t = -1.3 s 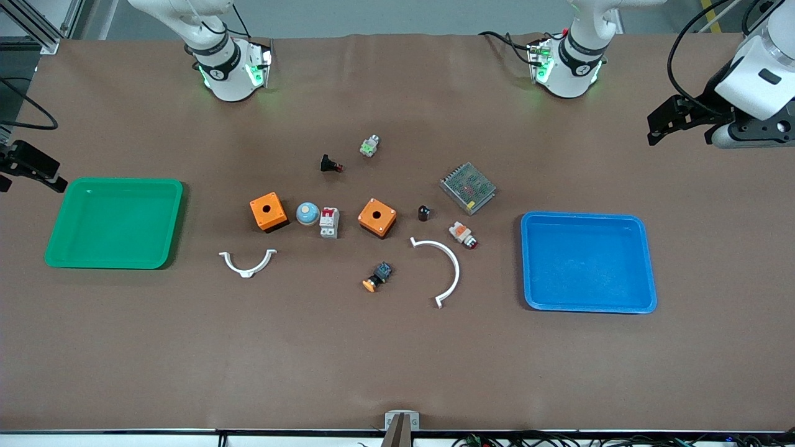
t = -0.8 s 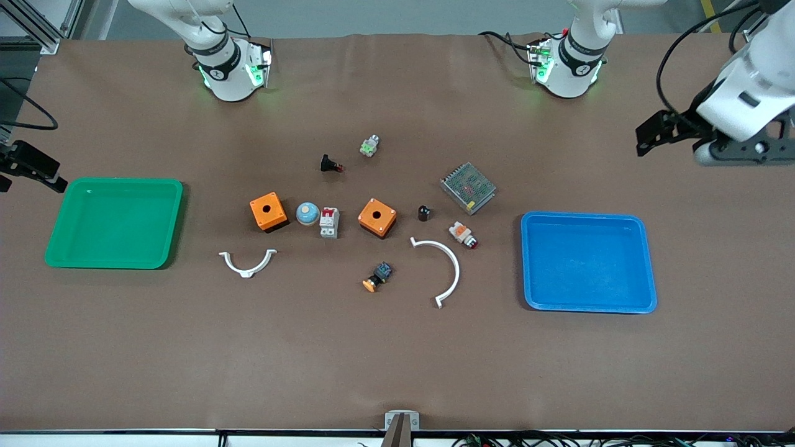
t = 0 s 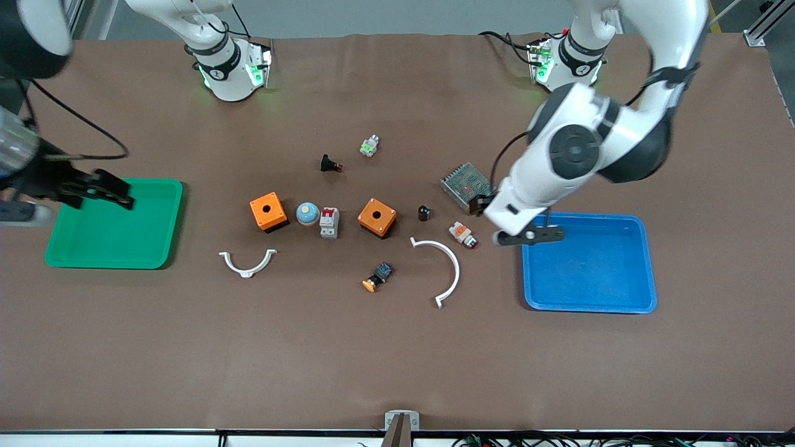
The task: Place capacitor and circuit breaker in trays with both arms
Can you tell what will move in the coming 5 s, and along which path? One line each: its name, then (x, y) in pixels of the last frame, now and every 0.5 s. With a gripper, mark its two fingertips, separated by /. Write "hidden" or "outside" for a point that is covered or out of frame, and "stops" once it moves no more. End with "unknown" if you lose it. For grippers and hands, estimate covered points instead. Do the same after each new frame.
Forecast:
small black capacitor: (424, 214) hidden hidden hidden hidden hidden (596, 262) (595, 266) stops
white and red circuit breaker: (329, 222) (329, 222) (329, 222) (329, 222) (329, 222) (328, 222) (327, 222) (251, 205) (188, 204) (137, 212) (100, 220)
robot's left gripper: (478, 212)/(517, 209) (422, 218)/(452, 209) (412, 216)/(433, 208) (418, 217)/(428, 213) (431, 231)/(442, 226) (521, 254)/(534, 250) (600, 264)/(613, 261) (600, 267)/(612, 265) (589, 270)/(601, 268) (583, 273)/(601, 270) (619, 280)/(658, 273)
robot's right gripper: (85, 205)/(132, 206) (215, 207)/(257, 206) (285, 216)/(322, 215) (298, 217)/(331, 218) (308, 220)/(340, 220) (317, 220)/(338, 220) (319, 219)/(332, 220) (264, 202)/(279, 204) (130, 193)/(147, 193) (78, 203)/(93, 202) (84, 218)/(99, 217)

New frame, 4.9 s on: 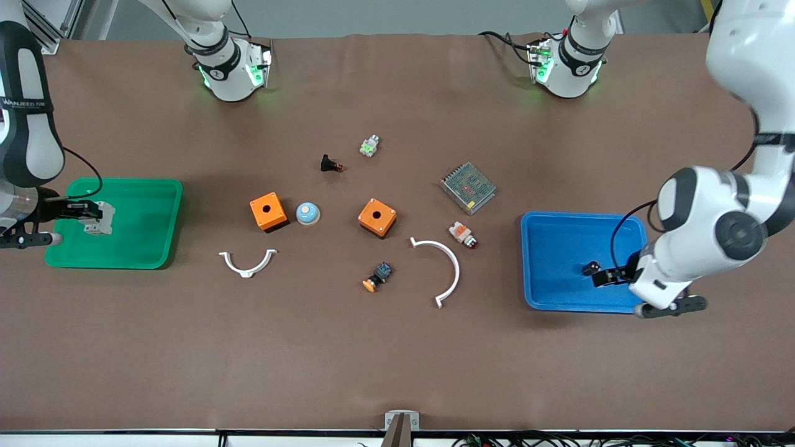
robot's left gripper: (599, 283)/(635, 277) (653, 242)/(700, 233) (663, 200)/(717, 194) (675, 169)/(728, 163) (678, 148)/(731, 143) (665, 142)/(717, 139) (658, 145)/(711, 143) (650, 146)/(702, 144) (649, 146)/(701, 144) stops
robot's right gripper: (84, 216)/(99, 215) (89, 223)/(104, 222) (96, 217)/(110, 218) (98, 217)/(111, 218) (79, 213)/(110, 212) (68, 191)/(111, 192) (86, 175)/(129, 177) (46, 162)/(95, 165) (13, 169)/(66, 173) (12, 176)/(65, 180) (11, 177)/(64, 180)

